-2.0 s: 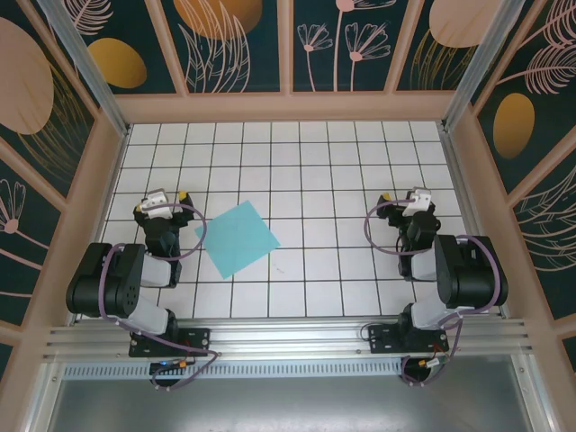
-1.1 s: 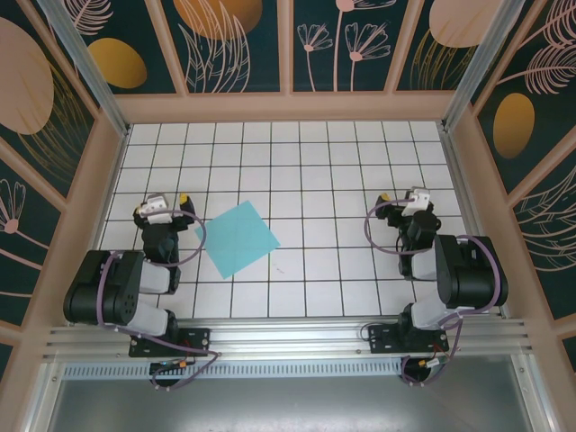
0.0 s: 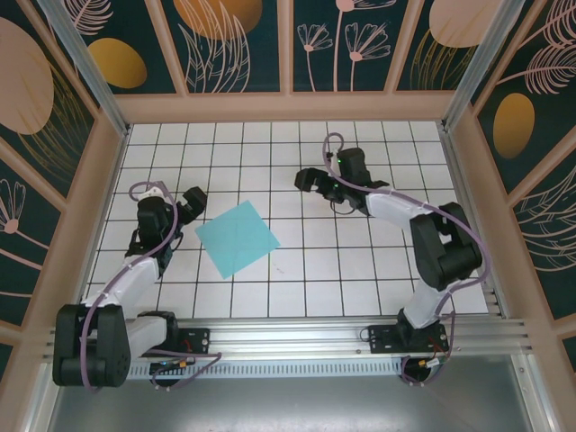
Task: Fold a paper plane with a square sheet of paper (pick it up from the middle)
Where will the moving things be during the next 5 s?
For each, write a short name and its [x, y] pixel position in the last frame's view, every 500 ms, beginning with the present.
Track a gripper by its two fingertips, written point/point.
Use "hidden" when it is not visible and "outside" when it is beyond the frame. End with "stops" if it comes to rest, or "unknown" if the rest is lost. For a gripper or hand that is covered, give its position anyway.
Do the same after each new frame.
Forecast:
light blue square paper: [237, 239] [237, 239] [237, 239] [267, 241] [284, 238] [287, 238] [291, 240] [296, 243] [301, 245] stops
robot's left gripper: [178, 208]/[199, 192] [181, 217]/[200, 200] [171, 221]/[192, 203] [182, 223]/[202, 206] [190, 219]/[209, 204] [209, 218]/[229, 205] [226, 216]/[247, 205] [218, 210]/[239, 199] [234, 227]/[254, 217] [240, 246]/[259, 238] [240, 244]/[260, 235]
robot's right gripper: [297, 181]/[320, 189] [255, 185]/[274, 190] [222, 211]/[241, 213] [254, 216]/[273, 219] [284, 207]/[305, 211] [282, 218]/[302, 221] [299, 225]/[320, 230] [286, 225]/[315, 227] [287, 237]/[317, 237] [286, 239]/[316, 240] [286, 243]/[316, 243]

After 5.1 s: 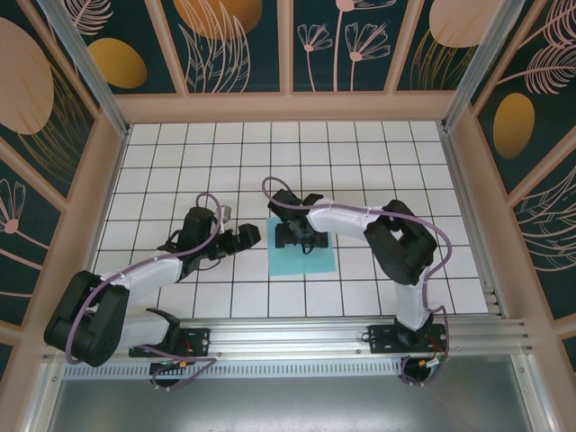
robot's right gripper: [286, 243]/[317, 242] [285, 244]/[316, 242] [284, 244]/[314, 243] [285, 243]/[312, 242] [293, 238]/[310, 239] [288, 236]/[315, 237] [287, 242]/[314, 241] [284, 239]/[312, 237] [286, 242]/[311, 240] [292, 239]/[309, 239] [291, 234]/[302, 235]

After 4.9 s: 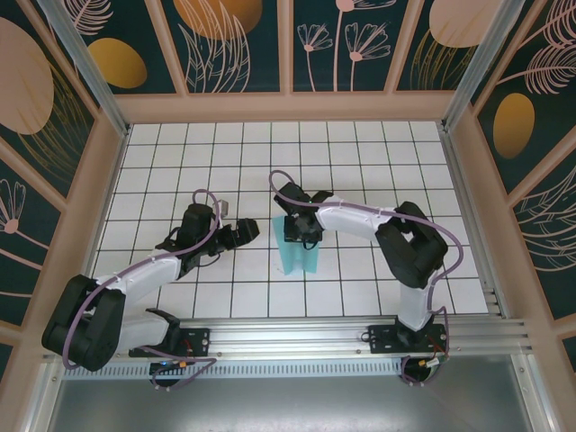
light blue square paper: [297, 243] [294, 232] [297, 234] [302, 239] [308, 241] [307, 241] [304, 240] [302, 239] [292, 225] stops
robot's left gripper: [237, 238]/[257, 229] [237, 237]/[258, 229] [241, 231]/[261, 222] [250, 227]/[270, 219] [270, 224]/[286, 218] [272, 223]/[288, 215] [270, 221]/[289, 213] [271, 219]/[290, 210] [262, 208]/[282, 199] stops
robot's right gripper: [292, 237]/[304, 237] [288, 219]/[296, 222] [298, 231]/[312, 239] [308, 232]/[325, 240] [313, 238]/[330, 244] [313, 236]/[328, 242] [306, 232]/[320, 239] [303, 236]/[314, 242] [295, 220]/[303, 226] [288, 217]/[297, 225] [292, 221]/[306, 230]

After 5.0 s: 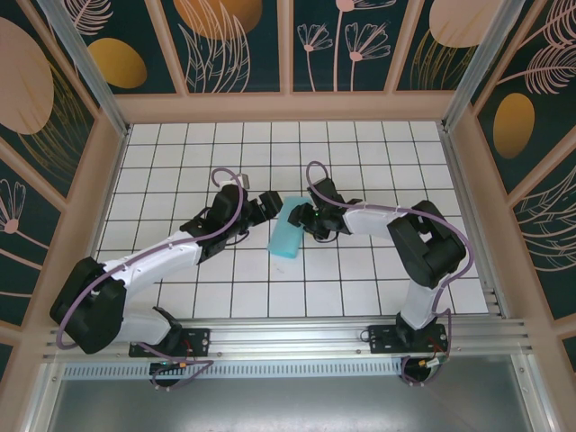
light blue square paper: [289, 227] [292, 228] [294, 228] [291, 227] [288, 226] [294, 227] [301, 227] [305, 228] stops
robot's right gripper: [292, 222]/[307, 230] [296, 223]/[311, 230] [300, 225]/[313, 230] [293, 220]/[306, 226] [292, 221]/[301, 226] [290, 219]/[298, 223] [303, 224]/[313, 228] [308, 226]/[320, 229] stops

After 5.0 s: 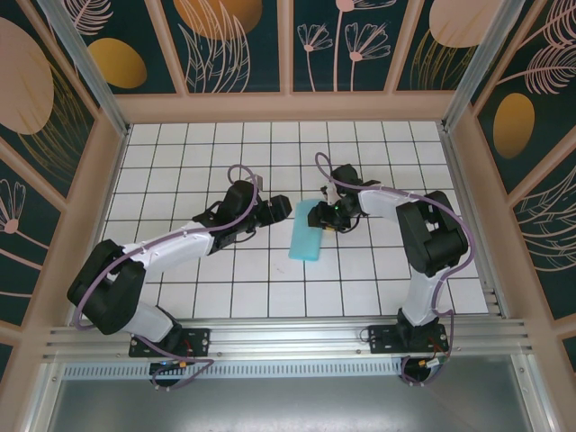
robot's left gripper: [267, 212]/[288, 205] [268, 213]/[289, 206] [269, 213]/[289, 207] [269, 213]/[289, 207] [270, 215]/[289, 209] [278, 218]/[289, 215] [292, 220]/[295, 219] [293, 222]/[297, 220] [294, 221]/[298, 220] [299, 224]/[301, 223] [299, 227]/[301, 227]

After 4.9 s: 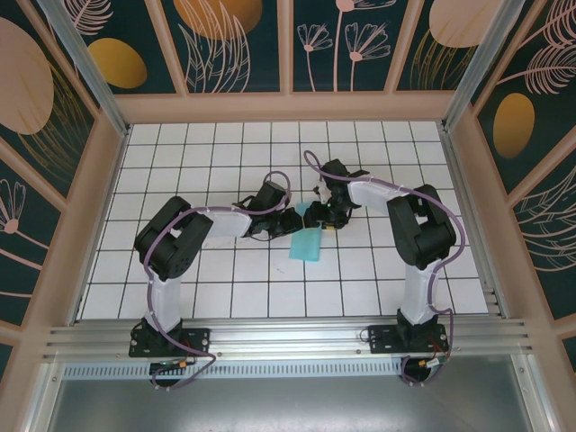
robot's right gripper: [309, 228]/[324, 228] [317, 211]/[327, 214] [311, 222]/[313, 223] [311, 232]/[315, 234] [314, 238]/[317, 240] [313, 240]/[316, 242] [313, 245]/[317, 248] [312, 251]/[315, 254] [309, 257]/[314, 259] stops

